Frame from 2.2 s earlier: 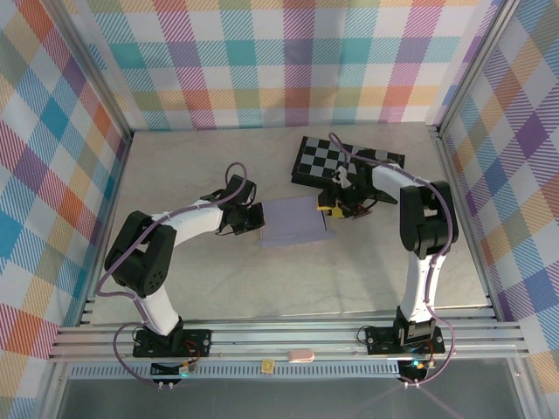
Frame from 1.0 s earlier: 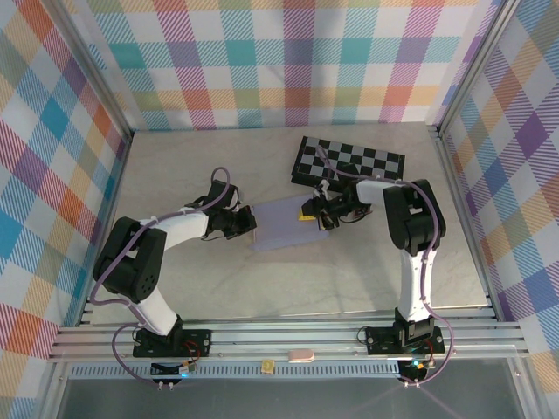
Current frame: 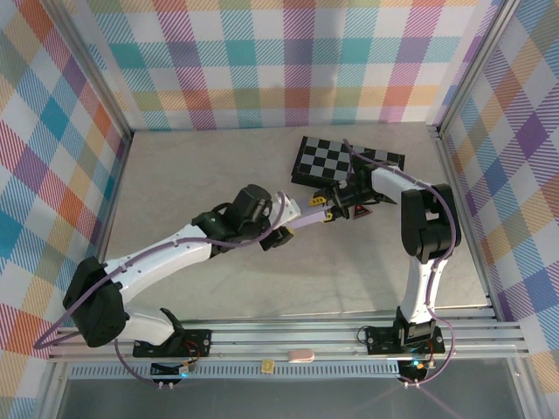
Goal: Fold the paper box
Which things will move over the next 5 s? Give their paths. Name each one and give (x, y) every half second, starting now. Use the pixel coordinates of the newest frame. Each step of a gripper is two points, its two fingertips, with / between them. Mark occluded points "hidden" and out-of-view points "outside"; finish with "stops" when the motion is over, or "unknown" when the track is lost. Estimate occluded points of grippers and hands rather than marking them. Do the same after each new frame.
lavender paper box: (293, 221) (295, 221) (297, 222) (291, 226) (281, 237) stops
robot's left gripper: (282, 218)/(289, 230) (288, 220)/(293, 233) (293, 221)/(295, 228) (288, 227)/(290, 233) (276, 236)/(278, 243) (276, 235)/(278, 242) stops
robot's right gripper: (309, 207)/(313, 216) (310, 211)/(314, 222) (312, 211)/(317, 224) (337, 192)/(347, 213) (336, 216)/(349, 218) (317, 224)/(332, 219) (312, 225)/(326, 222) (312, 224)/(323, 222) (312, 223)/(321, 221) (324, 210)/(338, 206) (317, 213)/(330, 207)

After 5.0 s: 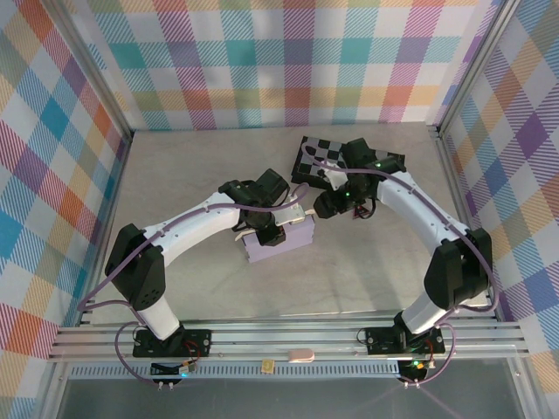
robot's right gripper: (318, 213)/(330, 207) (313, 215)/(322, 210) (314, 214)/(319, 211) (313, 216)/(316, 214) stops

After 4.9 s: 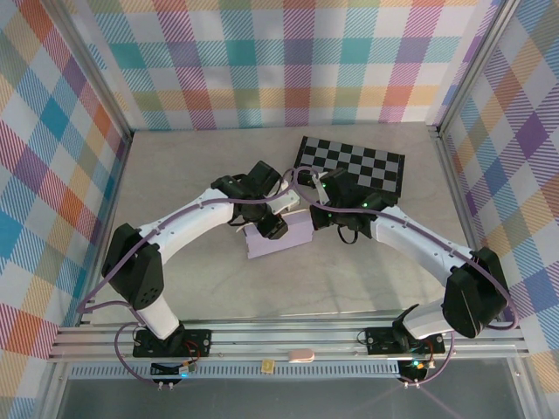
robot's left gripper: (273, 221)/(281, 230) (272, 222)/(280, 231) (268, 222)/(278, 230) (254, 202)/(270, 207) (222, 203)/(237, 202) (221, 235)/(231, 230) (227, 231)/(236, 225) (230, 232)/(238, 227) (235, 229)/(237, 227) (225, 232)/(235, 225) (224, 216)/(235, 215)

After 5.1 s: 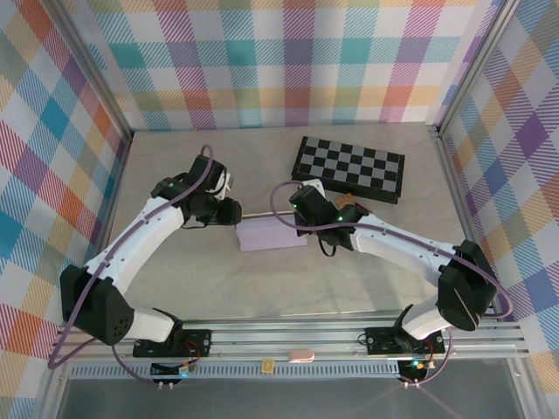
robot's left gripper: (224, 217)/(236, 217) (230, 213)/(240, 215) (227, 212)/(240, 217) (230, 216)/(241, 221) (234, 218)/(238, 220) (236, 216)/(236, 216) (237, 219)/(237, 219) (238, 219)/(238, 219) (239, 218)/(239, 218) (239, 221)/(240, 221) (241, 223)/(241, 223)
robot's right gripper: (307, 215)/(307, 215) (307, 215)/(307, 215) (307, 215)/(307, 215) (307, 215)/(307, 215) (307, 215)/(307, 215) (308, 214)/(308, 214) (307, 214)/(307, 214) (308, 214)/(308, 214) (308, 214)/(308, 214) (304, 220)/(311, 219) (299, 208)/(319, 219)

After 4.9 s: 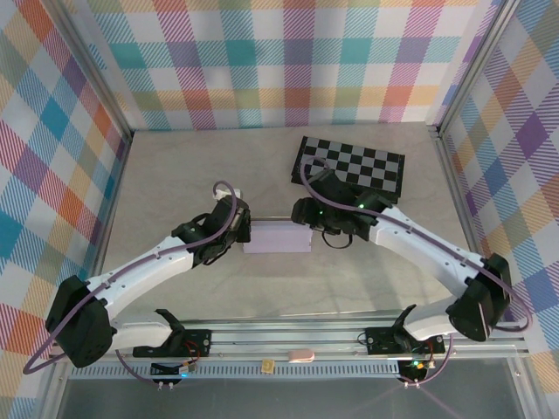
robot's left gripper: (241, 223)/(241, 223) (241, 224)/(241, 224) (241, 224)/(241, 224) (228, 237)/(244, 235) (228, 236)/(239, 220) (235, 235)/(239, 220) (236, 231)/(238, 223) (237, 229)/(238, 224) (238, 233)/(239, 230) stops
robot's right gripper: (298, 214)/(317, 220) (308, 212)/(319, 234) (307, 218)/(310, 231) (307, 219)/(310, 229) (307, 219)/(309, 229) (306, 219)/(308, 228) (306, 219)/(308, 228) (305, 219)/(307, 228) (307, 220)/(312, 233) (310, 216)/(316, 229) (306, 208)/(312, 221)

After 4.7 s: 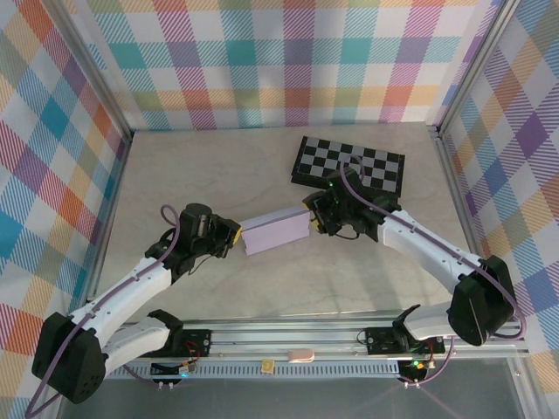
lavender paper box: (275, 230) (276, 230) (278, 229) (281, 229) (285, 231) stops
robot's left gripper: (239, 231)/(240, 229) (240, 231)/(241, 229) (242, 234)/(243, 231) (247, 234)/(248, 230) (257, 241)/(259, 238) (261, 242)/(263, 238) (261, 249)/(263, 246) (243, 260)/(253, 248) (232, 225)/(243, 212) (178, 206)/(207, 190) (161, 231)/(194, 225)
robot's right gripper: (306, 206)/(312, 219) (306, 211)/(312, 222) (311, 216)/(316, 226) (296, 202)/(305, 219) (308, 221)/(318, 241) (304, 211)/(312, 230) (302, 211)/(310, 230) (307, 232)/(316, 250) (333, 198)/(346, 209) (377, 200)/(409, 212) (377, 228)/(409, 230)

